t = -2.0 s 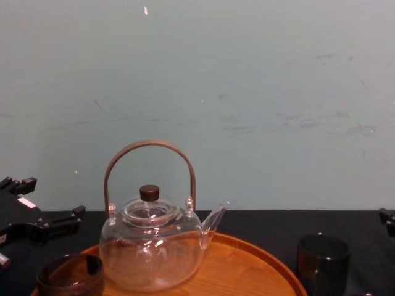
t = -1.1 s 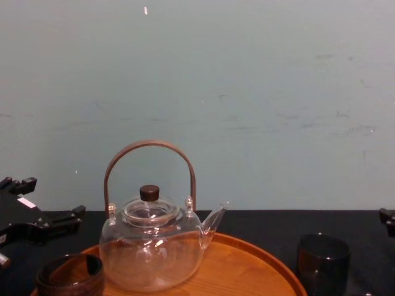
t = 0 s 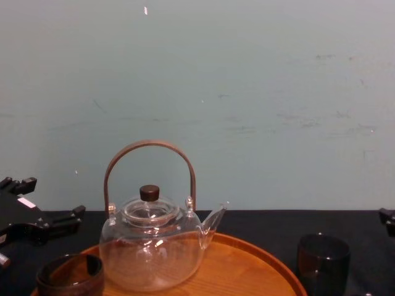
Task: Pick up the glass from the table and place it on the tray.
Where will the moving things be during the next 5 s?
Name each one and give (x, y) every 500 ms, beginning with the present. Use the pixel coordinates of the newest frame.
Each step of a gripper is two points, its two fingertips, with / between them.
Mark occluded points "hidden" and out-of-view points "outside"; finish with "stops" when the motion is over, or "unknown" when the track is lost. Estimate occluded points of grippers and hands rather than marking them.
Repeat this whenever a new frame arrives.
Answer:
right gripper: (381, 215)/(394, 197) (385, 220)/(394, 203) outside outside outside outside outside outside outside outside (365, 295)/(386, 292)

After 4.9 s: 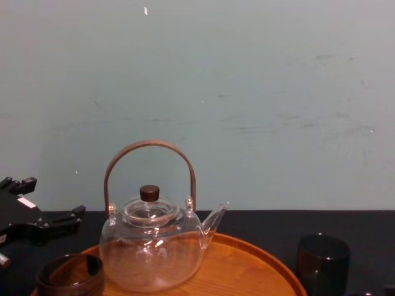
smoky glass cup: hidden hidden hidden hidden hidden hidden (370, 287) (363, 272) (336, 257) (287, 257) (252, 262)
right gripper: (365, 295)/(387, 292) (361, 295)/(383, 294) outside outside outside outside (357, 295)/(381, 279) (348, 276)/(373, 253) (320, 258)/(345, 226) (270, 262)/(294, 225) (236, 270)/(258, 234)

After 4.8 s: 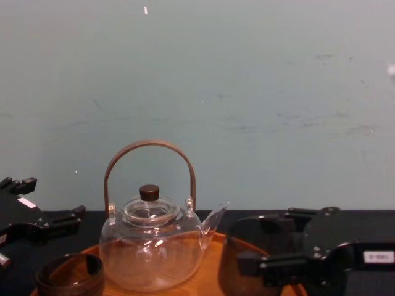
smoky glass cup: (257, 257) (244, 270) (232, 283) (225, 289) (223, 292) stops
right gripper: (240, 264)/(263, 224) (229, 279)/(249, 247) (218, 293)/(236, 270) (212, 295)/(230, 283) (210, 295)/(228, 289) (209, 295)/(229, 291) (209, 295)/(231, 290) (210, 295)/(233, 288) (222, 295)/(244, 287) (248, 295)/(271, 288) (293, 287)/(316, 269)

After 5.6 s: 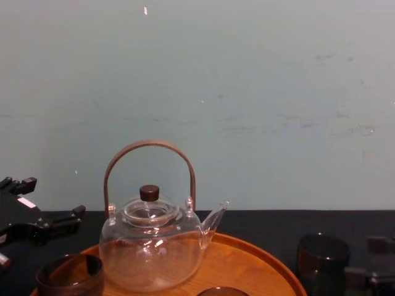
smoky glass cup: (323, 266) (323, 266) (323, 266) (323, 266) (323, 266) (323, 266) (320, 265) (318, 265) (319, 264) (320, 261) (321, 238)
right gripper: (347, 278)/(370, 245) (352, 253)/(385, 233) (339, 254)/(373, 238) (327, 258)/(362, 243) (318, 262)/(353, 246) (311, 262)/(346, 247) (304, 261)/(338, 245) (301, 260)/(333, 245) (301, 260)/(333, 245) (302, 256)/(334, 241) (307, 233)/(337, 218)

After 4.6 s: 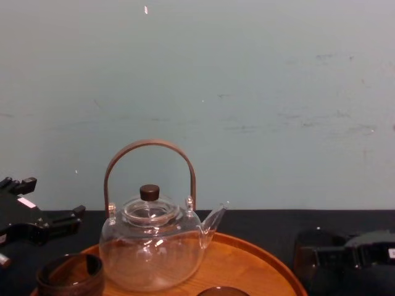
smoky glass cup: (320, 260) (321, 232) (291, 238) (260, 244) (248, 253) (246, 263) (247, 269) stops
right gripper: (302, 255)/(335, 240) (309, 228)/(338, 213) (277, 234)/(305, 216) (246, 241)/(273, 220) (235, 252)/(260, 229) (233, 263)/(259, 240) (233, 270)/(259, 247) (233, 271)/(260, 248) (231, 273)/(262, 246) (242, 272)/(270, 247) (273, 275)/(301, 250)

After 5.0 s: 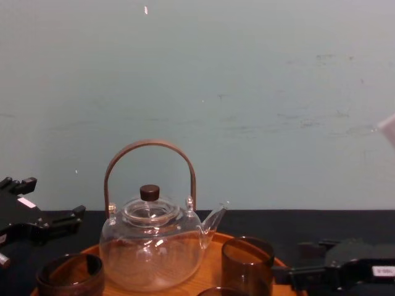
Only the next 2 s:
right gripper: (273, 275)/(301, 250) (308, 248)/(337, 227) (340, 214)/(373, 198) (355, 202)/(390, 189) (357, 205)/(393, 192)

